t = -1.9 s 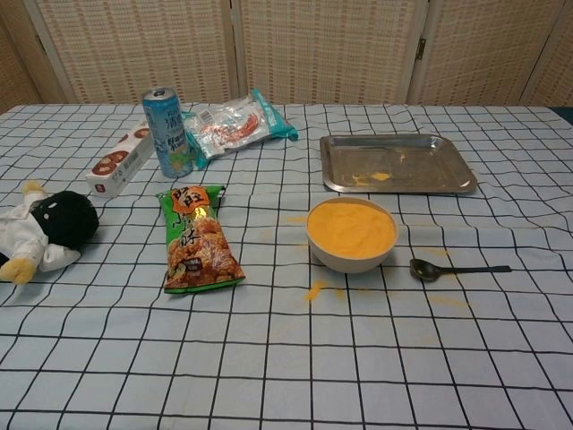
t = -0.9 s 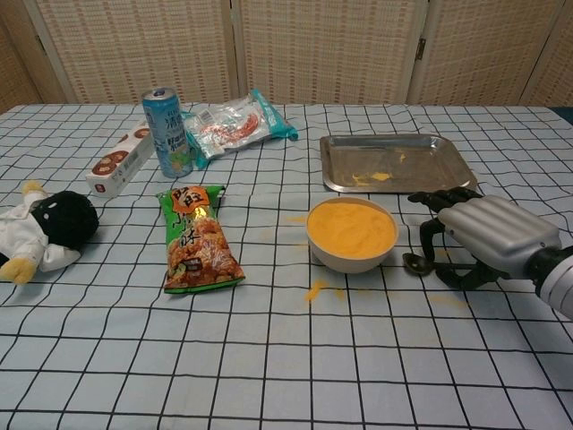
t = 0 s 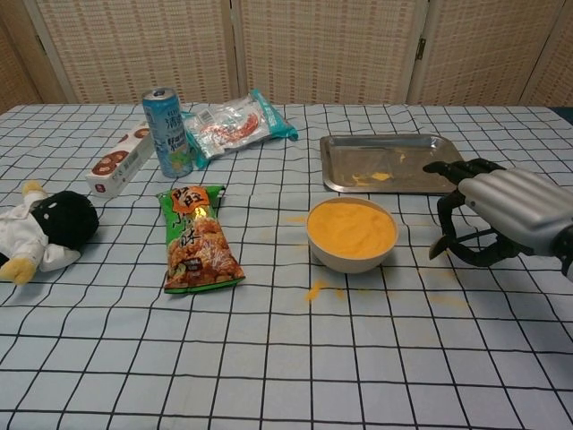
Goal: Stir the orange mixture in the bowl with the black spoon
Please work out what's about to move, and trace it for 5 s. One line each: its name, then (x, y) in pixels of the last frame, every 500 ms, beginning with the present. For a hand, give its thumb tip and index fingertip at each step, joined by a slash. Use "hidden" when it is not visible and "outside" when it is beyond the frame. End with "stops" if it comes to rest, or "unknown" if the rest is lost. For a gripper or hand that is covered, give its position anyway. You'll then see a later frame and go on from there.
black spoon: (463, 239) (398, 193) (360, 211) (353, 214) (354, 214) (354, 214) (354, 214) (356, 216) (358, 219) (353, 211) (353, 194)
five-fingered robot hand: (450, 245)/(450, 238) (388, 199)/(388, 192) (356, 221)/(350, 209) (378, 208)/(364, 188) (395, 192)/(385, 179) (400, 196)/(396, 189) (399, 199)/(395, 194) (399, 199)/(395, 194) (399, 200)/(396, 195) (396, 199)/(397, 193) (397, 187)/(399, 181)

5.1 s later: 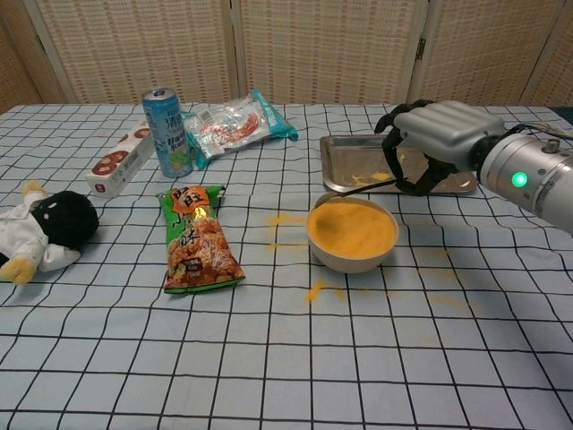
black spoon: (354, 192) (360, 214) (371, 206) (354, 209) (380, 207) (372, 193) (357, 209) (372, 211) (384, 211) (382, 216) (362, 211)
five-fingered robot hand: (397, 184)/(399, 178) (404, 202)/(405, 195) (420, 193)/(420, 187) (397, 197)/(398, 191) (415, 198)/(415, 192) (409, 177)/(410, 171) (393, 188)/(393, 183) (410, 189)/(410, 183) (424, 186)/(424, 181) (420, 189)/(420, 183) (401, 184)/(400, 178)

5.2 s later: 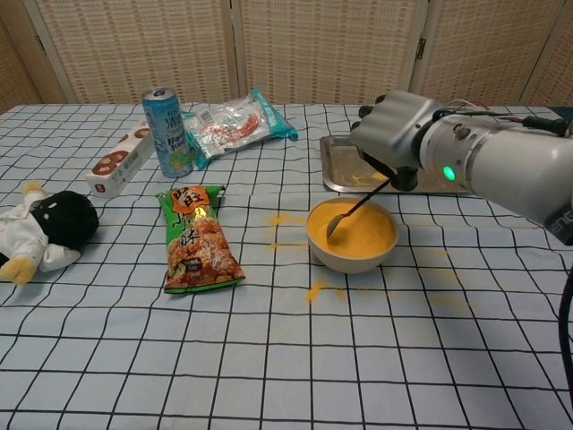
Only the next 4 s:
black spoon: (355, 209) (383, 214) (382, 216) (371, 208) (359, 198) (357, 204) (385, 194) (392, 149) (389, 152)
five-fingered robot hand: (393, 182)/(392, 176) (418, 183)/(416, 178) (413, 184)/(410, 178) (403, 180)/(401, 173) (394, 174)/(392, 168) (391, 178)/(389, 173) (420, 163)/(418, 158) (429, 132)/(428, 126) (428, 147)/(422, 129)

